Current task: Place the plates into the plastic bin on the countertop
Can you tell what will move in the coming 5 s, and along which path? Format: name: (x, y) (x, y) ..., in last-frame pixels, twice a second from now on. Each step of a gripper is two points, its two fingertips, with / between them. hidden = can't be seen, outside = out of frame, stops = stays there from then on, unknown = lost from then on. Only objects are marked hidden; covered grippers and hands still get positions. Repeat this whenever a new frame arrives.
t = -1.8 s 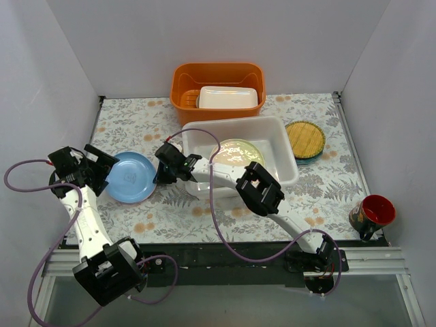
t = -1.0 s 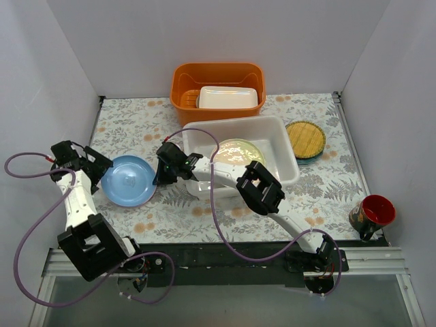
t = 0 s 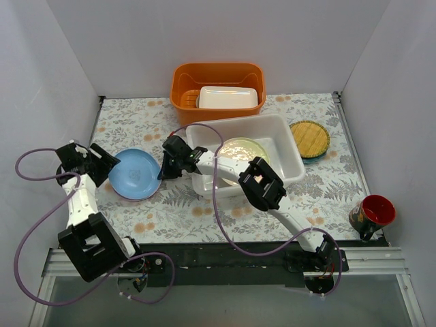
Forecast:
blue plate: (135, 174) (136, 173) (133, 174) (130, 171) (128, 170) (127, 169) (128, 169) (131, 171) (131, 172) (130, 169) (134, 155)
white plastic bin: (245, 155) (248, 155) (248, 155) (248, 155) (248, 155) (248, 155) (248, 155) (244, 155) (235, 156) stops
cream and green plate: (242, 161) (244, 161) (245, 161) (245, 161) (245, 161) (245, 161) (245, 161) (242, 161) (234, 161) stops
robot's left gripper: (109, 174)/(119, 160) (123, 172)/(134, 159) (118, 182)/(125, 175) (116, 181)/(123, 173) (112, 180)/(119, 172) (110, 180)/(117, 172) (113, 180)/(119, 172) (116, 182)/(122, 173) (116, 183)/(123, 174) (115, 180)/(121, 171) (120, 165)/(126, 156)
robot's right gripper: (160, 178)/(160, 178) (157, 180)/(157, 180) (155, 175)/(156, 176) (146, 176)/(156, 177) (139, 170)/(155, 171) (148, 153)/(166, 152) (199, 163)/(217, 163) (186, 177)/(203, 177) (170, 173)/(187, 172) (168, 157)/(187, 156) (180, 161)/(199, 160)

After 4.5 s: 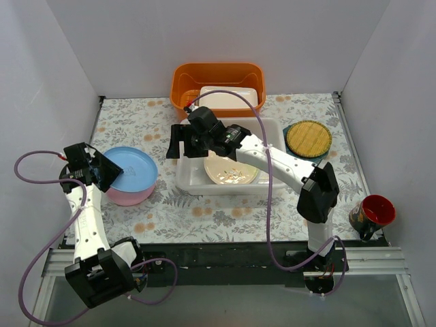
blue plate: (130, 169) (134, 154) (166, 152) (199, 151) (221, 154) (228, 153) (230, 157) (233, 159) (234, 161) stops
robot's left gripper: (115, 180)/(121, 171) (121, 164)/(127, 156) (151, 160)/(158, 152) (181, 158)/(190, 151) (204, 158)/(212, 153) (211, 157)/(220, 152) (213, 162)/(222, 158) (215, 162)/(225, 157) (208, 163)/(226, 156) (200, 159)/(223, 151) (197, 158)/(220, 150)
robot's right gripper: (168, 156)/(187, 155) (182, 161)/(201, 160) (201, 148)/(221, 149) (216, 149)/(236, 151) (232, 146)/(252, 149) (240, 150)/(259, 154) (241, 151)/(260, 155) (241, 152)/(260, 156) (240, 153)/(258, 156) stops

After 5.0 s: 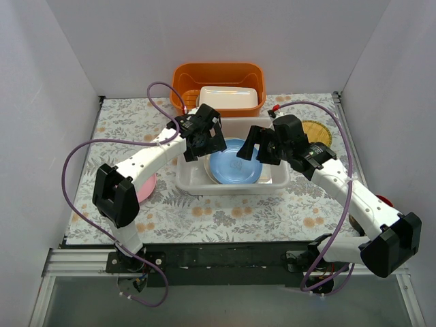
pink plate: (130, 183) (130, 183) (130, 183) (130, 183) (130, 183) (130, 183) (130, 183) (131, 182) (136, 178) (141, 174) (143, 170)
robot's left gripper: (197, 158)/(220, 150) (170, 158)/(193, 147) (134, 169)/(154, 153) (110, 191)/(124, 170) (103, 194)/(118, 173) (102, 195)/(117, 174) (101, 196)/(116, 176) (107, 199)/(121, 180) (114, 197)/(124, 185) (124, 190)/(125, 189) (126, 187)/(126, 186)
robot's right gripper: (238, 154)/(257, 157) (234, 153)/(252, 157) (214, 158)/(231, 160) (197, 163)/(215, 163) (196, 163)/(214, 163) (195, 163)/(212, 163) (195, 164)/(212, 164) (202, 165)/(220, 164) (206, 163)/(224, 163) (199, 159)/(216, 158) (208, 162)/(226, 161)

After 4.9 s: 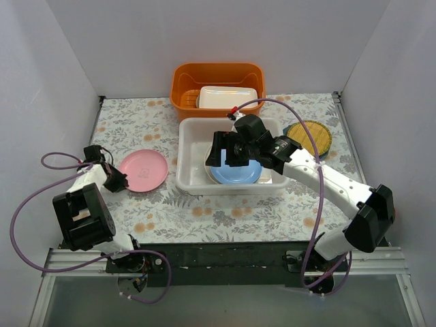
pink plate: (143, 170) (140, 170) (131, 162) (128, 151) (133, 145) (145, 142) (168, 143) (199, 147) (226, 154) (236, 157) (236, 159)
robot's left gripper: (125, 187)/(126, 186) (124, 185)/(125, 184) (112, 181)/(113, 180) (110, 170)/(111, 169) (115, 166)/(116, 165) (121, 161)/(122, 160) (144, 159)/(145, 158) (176, 163)/(177, 162) (203, 160)/(204, 159) (211, 164)/(212, 163) (211, 166)/(212, 165)
robot's right gripper: (207, 163)/(225, 162) (200, 157)/(218, 157) (196, 158)/(214, 158) (199, 159)/(216, 158) (199, 158)/(217, 157) (199, 158)/(217, 157) (201, 155)/(219, 154) (205, 150)/(223, 149) (212, 144)/(230, 144) (218, 143)/(236, 144) (219, 143)/(237, 145)

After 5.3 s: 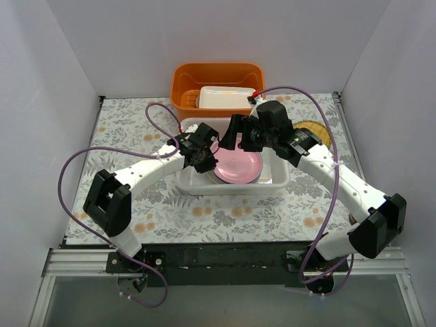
robot's left gripper: (211, 168)/(212, 167) (201, 168)/(223, 157) (201, 167)/(223, 156) (201, 164)/(224, 152) (204, 163)/(227, 152) (206, 160)/(228, 149) (209, 158)/(231, 147) (211, 159)/(233, 147) (212, 159)/(234, 148) (213, 160)/(235, 149) (215, 162)/(237, 151)
robot's right gripper: (220, 144)/(238, 145) (222, 145)/(240, 146) (223, 145)/(241, 146) (247, 143)/(264, 147) (288, 145)/(304, 154) (310, 155)/(325, 167) (312, 155)/(325, 168) (311, 152)/(320, 163) (313, 148)/(319, 158) (314, 144)/(318, 152) (314, 142)/(318, 150)

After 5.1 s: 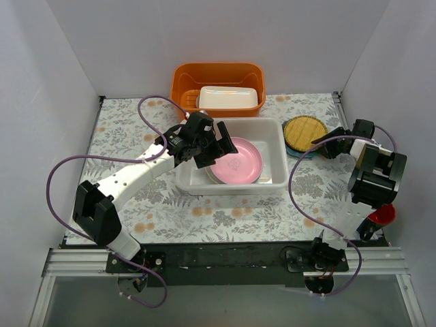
yellow woven plate: (306, 134) (307, 132) (309, 130) (311, 129) (313, 121) (316, 109) (312, 109) (298, 114) (279, 120) (262, 137) (250, 142)
robot's right gripper: (313, 142)/(317, 150) (315, 147)/(315, 147) (318, 146)/(318, 146) (322, 139)/(322, 139) (324, 133)/(324, 133) (329, 121)/(329, 121) (325, 122)/(325, 122) (316, 123)/(316, 123) (295, 130)/(295, 130) (278, 144)/(278, 144) (268, 148)/(268, 148)

